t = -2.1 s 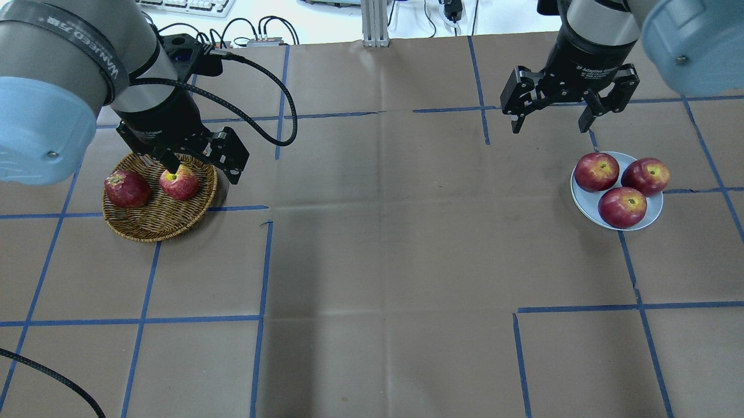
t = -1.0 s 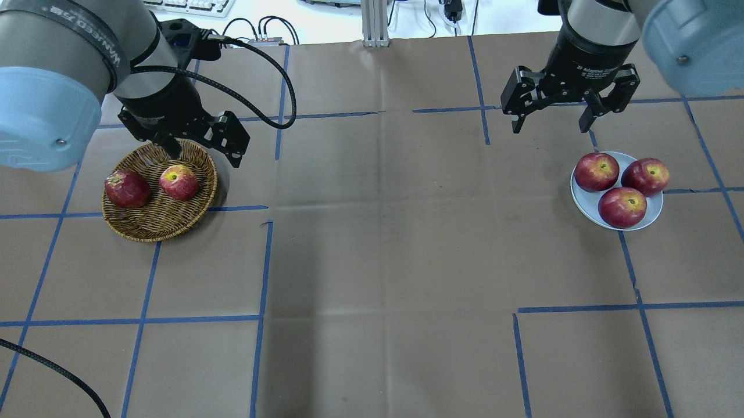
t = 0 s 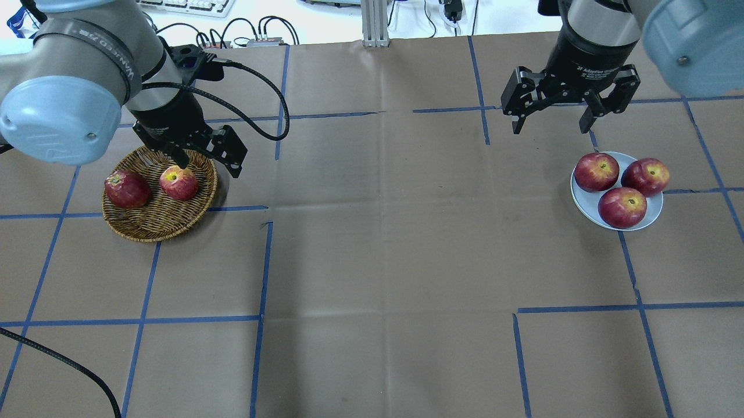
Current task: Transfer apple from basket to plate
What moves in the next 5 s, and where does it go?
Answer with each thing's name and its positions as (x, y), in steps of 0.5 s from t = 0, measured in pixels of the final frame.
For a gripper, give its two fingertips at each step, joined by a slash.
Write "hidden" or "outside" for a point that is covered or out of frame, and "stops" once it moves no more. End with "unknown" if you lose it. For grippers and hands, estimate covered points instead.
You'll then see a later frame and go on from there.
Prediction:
red-yellow apple: (179, 182) (179, 182) (179, 182) (179, 182) (179, 183) (182, 181) (211, 172) (291, 180) (340, 189) (382, 197) (385, 196)
robot's left gripper: (187, 165)/(235, 172) (161, 169)/(199, 179) (157, 174)/(191, 183) (162, 174)/(195, 182) (167, 178)/(199, 186) (171, 178)/(193, 184) (202, 169)/(228, 170) (303, 188)/(331, 185) (359, 198)/(386, 196) (368, 196)/(395, 194) (371, 195)/(398, 193)

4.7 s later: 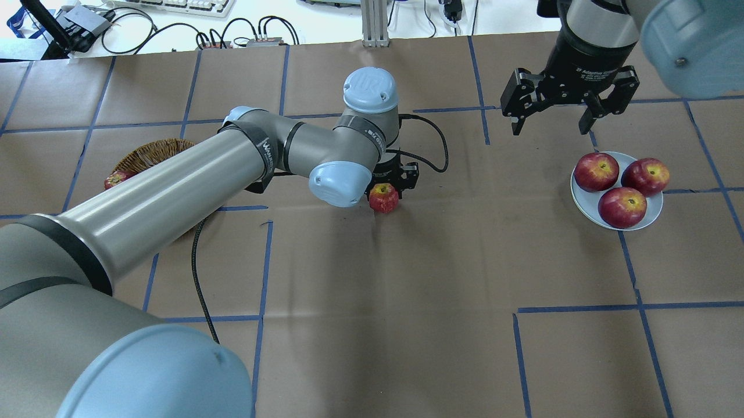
robot's left gripper: (369, 196)/(397, 194) (372, 195)/(399, 193) (366, 192)/(405, 189) (351, 159)/(396, 155) (254, 128)/(308, 129) (173, 134)/(233, 134) (161, 131)/(223, 131) stops
robot's right gripper: (518, 130)/(579, 129) (517, 130)/(579, 129) (518, 130)/(579, 129) (518, 130)/(579, 129) (517, 129)/(578, 128) (485, 111)/(544, 114) (407, 122)/(458, 123) (377, 153)/(422, 154) (374, 175)/(415, 177) (368, 187)/(408, 188) (372, 194)/(407, 195)

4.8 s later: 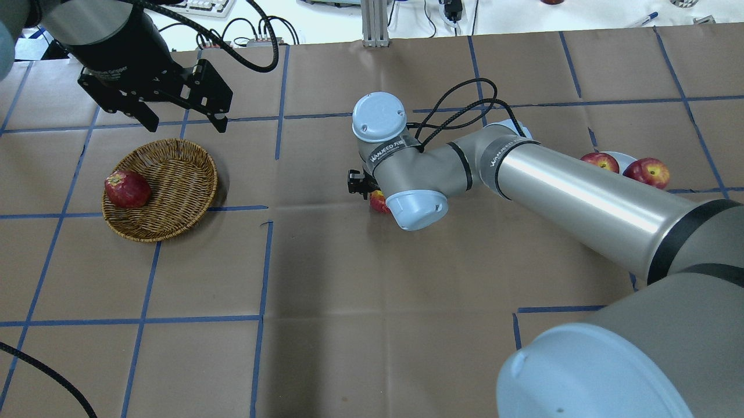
red-yellow apple: (385, 197) (390, 186) (443, 155) (550, 130) (637, 152) (647, 169) (644, 171) (640, 170) stops
robot's right gripper: (370, 193)/(407, 194) (379, 188)/(404, 189) (412, 155)/(439, 156) (532, 127)/(561, 123) (619, 153)/(648, 148) (630, 173)/(658, 168) (626, 173)/(654, 168) (618, 170)/(651, 165) (621, 159)/(665, 151) (597, 120)/(648, 108) (538, 124)/(598, 117)

